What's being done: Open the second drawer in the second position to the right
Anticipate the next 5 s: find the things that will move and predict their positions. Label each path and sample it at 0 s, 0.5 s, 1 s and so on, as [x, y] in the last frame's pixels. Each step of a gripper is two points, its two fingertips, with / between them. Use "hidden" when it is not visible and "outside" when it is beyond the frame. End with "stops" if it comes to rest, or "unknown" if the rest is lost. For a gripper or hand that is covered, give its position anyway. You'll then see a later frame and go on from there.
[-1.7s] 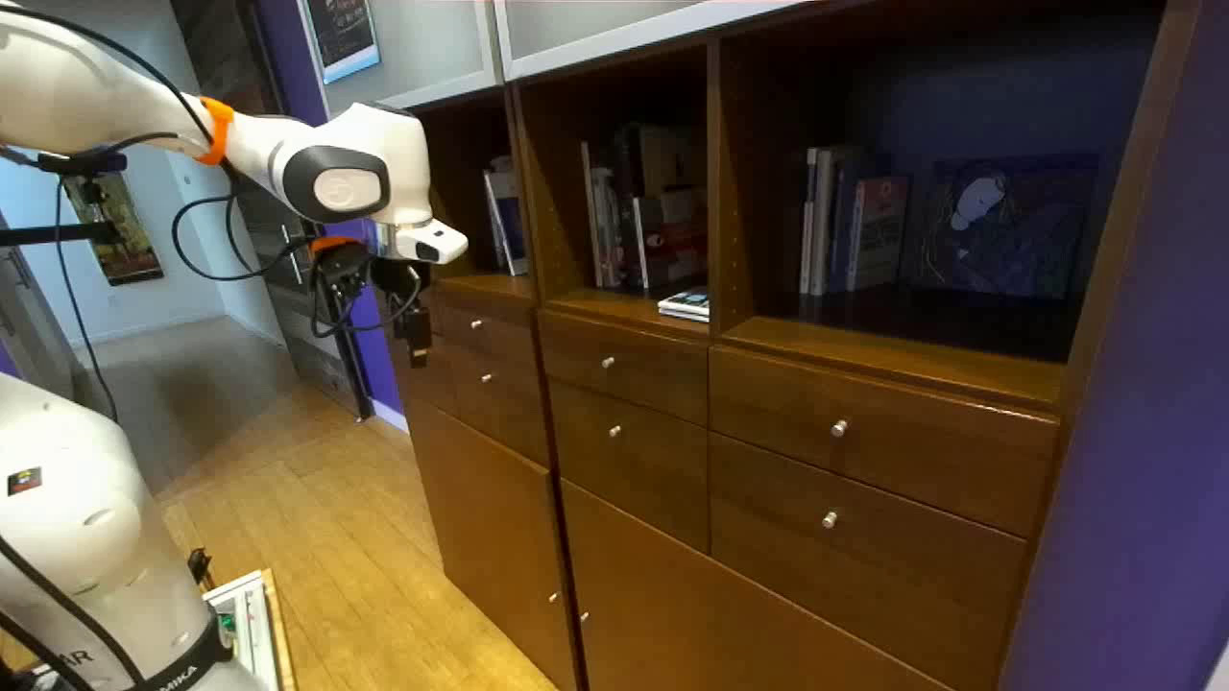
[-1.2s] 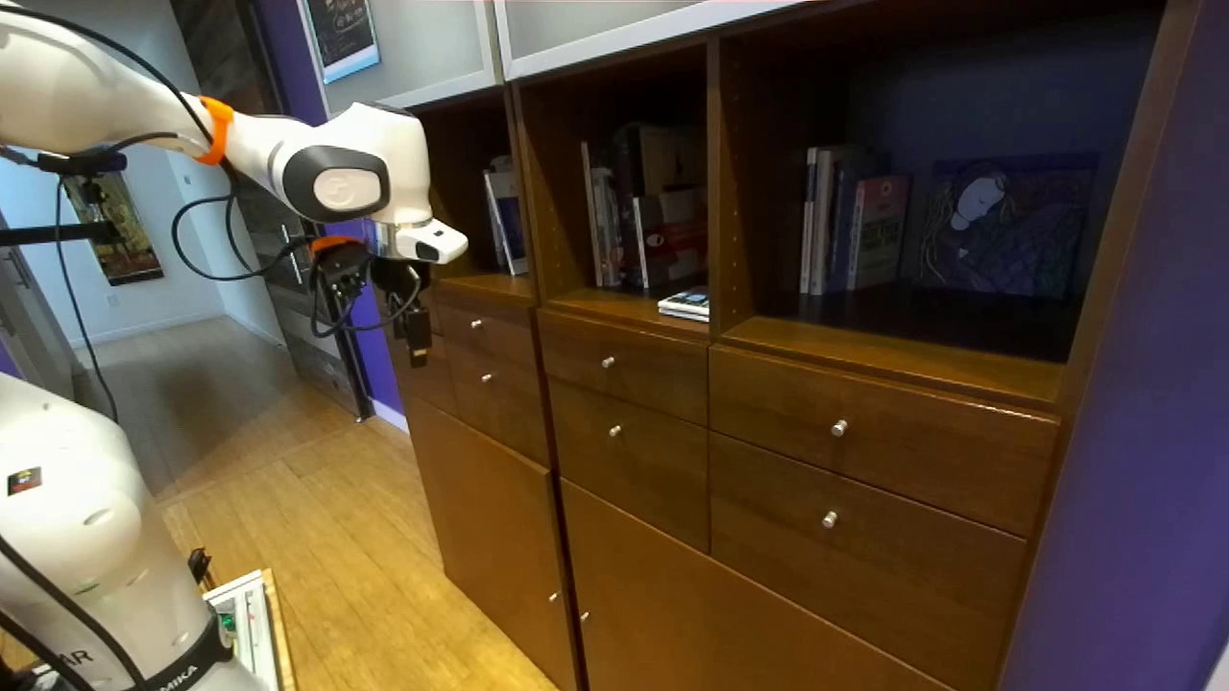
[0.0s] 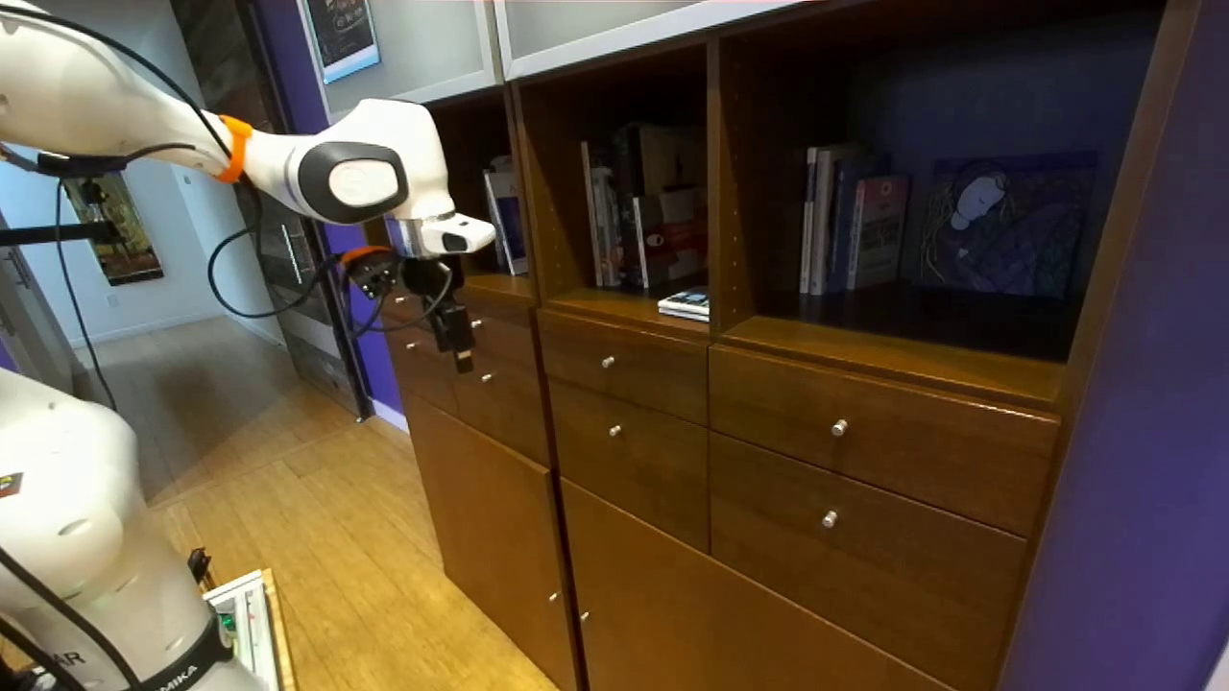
brown wooden drawer: [632, 463] [632, 463] [632, 463] [632, 463] [632, 463] [632, 463] [632, 463] [632, 463] [632, 463] [619, 472] [603, 483]
gripper: [467, 370]/[449, 351] [528, 393]/[506, 379] [574, 418]/[547, 405] [578, 417]/[551, 404] [592, 420]/[564, 406] [619, 438]/[584, 425] [631, 439]/[598, 429] [622, 438]/[608, 434] [617, 438]/[611, 436] [596, 450]/[589, 448] [551, 479]/[544, 477]

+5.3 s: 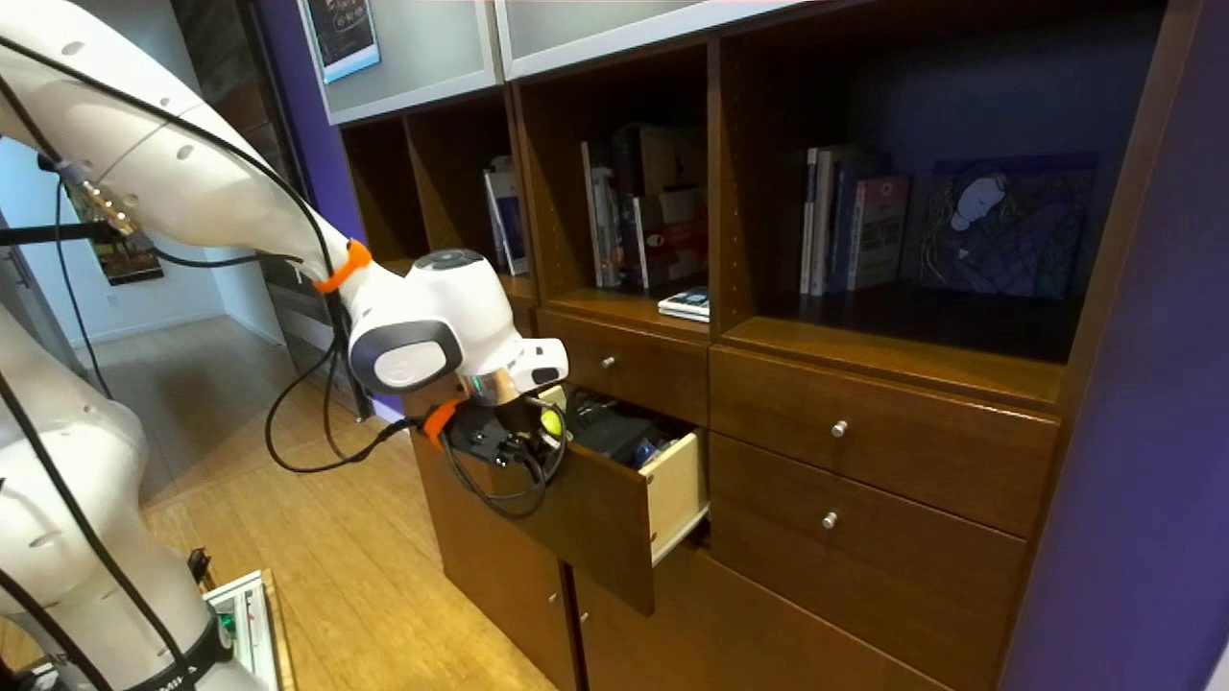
brown wooden drawer: [595, 488] [593, 488] [593, 488] [593, 488] [593, 488] [593, 488] [593, 488] [591, 489] [581, 496] [575, 500] [570, 503]
gripper: [548, 483]/[541, 480] [523, 531]/[495, 519] [477, 528]/[432, 502] [445, 457]/[409, 433] [493, 404]/[461, 387] [547, 410]/[514, 393] [575, 428]/[541, 411] [568, 447]/[534, 429] [539, 463]/[504, 442] [521, 472]/[487, 449] [523, 458]/[488, 437]

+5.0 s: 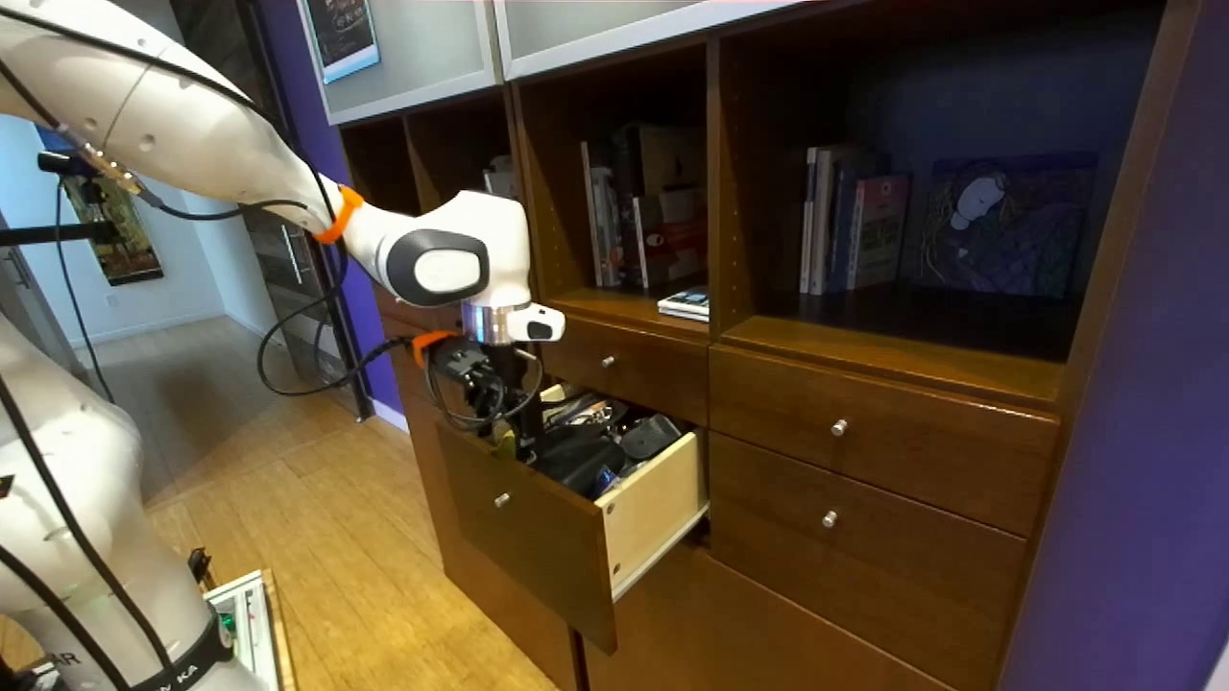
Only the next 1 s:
gripper: [523, 458]/[488, 437] [517, 388]/[482, 374] [494, 298]/[456, 293]

